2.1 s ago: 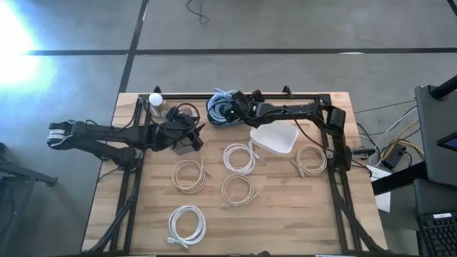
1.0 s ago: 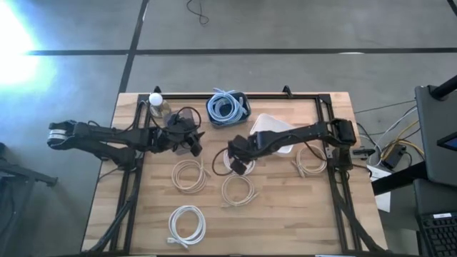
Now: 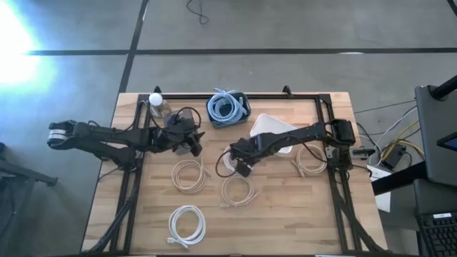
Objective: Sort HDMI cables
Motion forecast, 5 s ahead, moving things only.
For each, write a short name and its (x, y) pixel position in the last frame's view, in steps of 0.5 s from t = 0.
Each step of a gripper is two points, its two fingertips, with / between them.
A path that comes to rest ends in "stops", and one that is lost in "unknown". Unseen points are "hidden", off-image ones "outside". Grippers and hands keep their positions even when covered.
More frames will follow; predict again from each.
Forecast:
white coiled cable: (240, 158) (240, 158) (240, 158) (240, 159) (240, 159) (242, 160) (243, 161) (243, 158) (233, 146) (252, 133) (278, 121)
robot's right gripper: (248, 159)/(249, 157) (246, 166)/(246, 164) (241, 154)/(241, 152) (241, 160)/(241, 158) (243, 172)/(243, 166) (248, 173)/(247, 165) (252, 175)/(250, 168) (250, 173)/(250, 172) (235, 162)/(235, 161) (249, 139)/(249, 138) (270, 132)/(271, 130)

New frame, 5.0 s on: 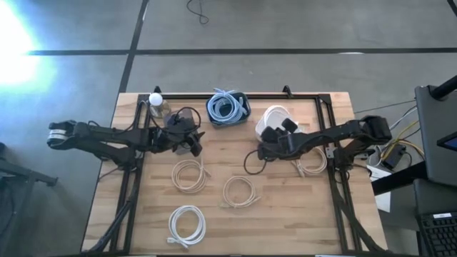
beige coiled cable: (189, 176) (189, 176) (189, 176) (189, 176) (189, 176) (189, 176) (189, 177) (189, 178) (192, 176) (197, 166) (190, 143)
robot's left gripper: (200, 126)/(204, 131) (200, 125)/(205, 131) (200, 125)/(205, 131) (205, 134)/(208, 141) (200, 155)/(200, 162) (198, 163)/(198, 170) (201, 163)/(199, 169) (200, 163)/(199, 170) (200, 169)/(199, 171) (204, 158)/(203, 160) (190, 124)/(191, 126)
robot's right gripper: (270, 132)/(271, 130) (271, 131)/(272, 130) (265, 133)/(270, 128) (253, 134)/(257, 130) stops

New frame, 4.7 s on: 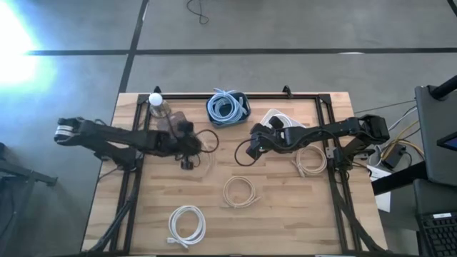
beige coiled cable: (199, 158) (184, 133) (175, 127) (174, 133) (172, 138) (171, 141) stops
grey translucent container: (179, 133) (179, 136) (179, 136) (177, 138) (175, 140) (174, 141) stops
robot's left gripper: (201, 144)/(201, 146) (183, 118)/(183, 120) (170, 113)/(172, 115) (165, 123)/(167, 124) (163, 124)/(165, 125) (162, 126)/(164, 128) (162, 126)/(164, 129) (162, 123)/(164, 129) (168, 119)/(171, 124) (198, 129)/(199, 134) (204, 133)/(206, 138)
robot's right gripper: (254, 134)/(256, 132) (254, 135)/(256, 132) (254, 134)/(256, 132) (254, 134)/(256, 132) (254, 134)/(256, 132) (254, 134)/(256, 132) (254, 134)/(256, 132) (254, 134)/(255, 132) (245, 143)/(246, 141) (239, 173)/(239, 168) (244, 182)/(245, 177)

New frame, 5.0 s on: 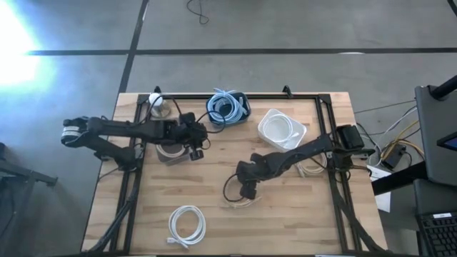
beige coiled cable: (239, 192) (240, 190) (235, 177) (225, 166) (223, 164) (222, 164) (219, 158) (218, 153) (202, 142) (183, 128) (168, 132)
robot's left gripper: (204, 133)/(206, 138) (204, 135)/(206, 139) (211, 143)/(212, 148) (216, 150)/(217, 154) (215, 152)/(216, 156) (216, 153)/(217, 157) (216, 152)/(217, 157) (216, 151)/(216, 152) (213, 143)/(213, 144) (182, 122)/(183, 123) (164, 128)/(165, 128)
robot's right gripper: (244, 182)/(245, 177) (245, 182)/(246, 178) (241, 165)/(241, 163) (229, 150)/(230, 149) (226, 149)/(227, 148) (225, 149)/(226, 148) (223, 148)/(223, 146) (222, 150)/(224, 146) (226, 152)/(229, 145) (247, 143)/(249, 138) (246, 144)/(248, 139)

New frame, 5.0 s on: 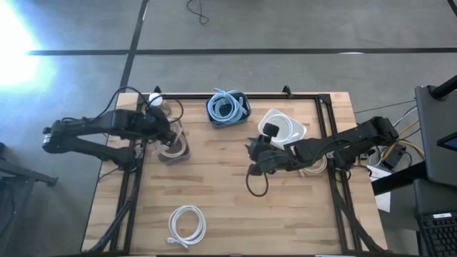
beige coiled cable: (311, 161) (311, 161) (311, 161) (311, 161) (311, 161) (311, 161) (311, 161) (311, 161) (309, 159) (305, 159) (288, 161)
robot's left gripper: (165, 128)/(165, 128) (165, 134)/(167, 134) (164, 140)/(168, 141) (158, 138)/(163, 140) (155, 137)/(161, 141) (166, 124)/(172, 129) (198, 119)/(201, 126) (208, 117)/(211, 125) (214, 120)/(216, 127) (214, 122)/(217, 129) (215, 126)/(218, 134)
robot's right gripper: (246, 144)/(248, 139) (244, 144)/(245, 138) (242, 140)/(243, 134) (242, 134)/(243, 129) (238, 146)/(239, 141) (245, 151)/(247, 144) (280, 158)/(286, 154) (295, 169)/(301, 167) (301, 172)/(307, 169) (300, 171)/(304, 167) (285, 175)/(286, 174)

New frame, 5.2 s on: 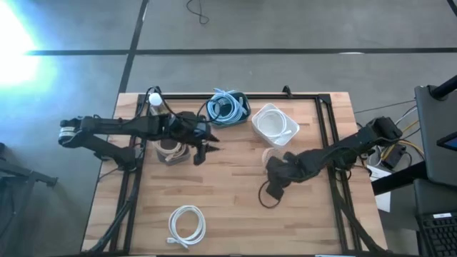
beige coiled cable: (275, 162) (253, 173) (251, 174) (249, 175) (247, 176) (242, 179) (239, 179) (229, 172) (196, 136) (170, 131) (171, 135)
robot's left gripper: (218, 139)/(219, 147) (230, 163)/(226, 171) (243, 170)/(239, 178) (237, 171)/(233, 179) (242, 172)/(238, 180) (244, 172)/(239, 180) (241, 176)/(241, 177) (232, 164)/(232, 165) (197, 135)/(197, 135) (179, 136)/(179, 136) (172, 140)/(173, 140)
robot's right gripper: (273, 179)/(274, 177) (261, 191)/(260, 188) (257, 193)/(256, 190) (257, 193)/(257, 190) (254, 194)/(254, 191) (250, 195)/(249, 192) (249, 194)/(247, 188) (250, 187)/(249, 179) (251, 187)/(250, 178) (250, 185)/(248, 175) (247, 169)/(245, 160)

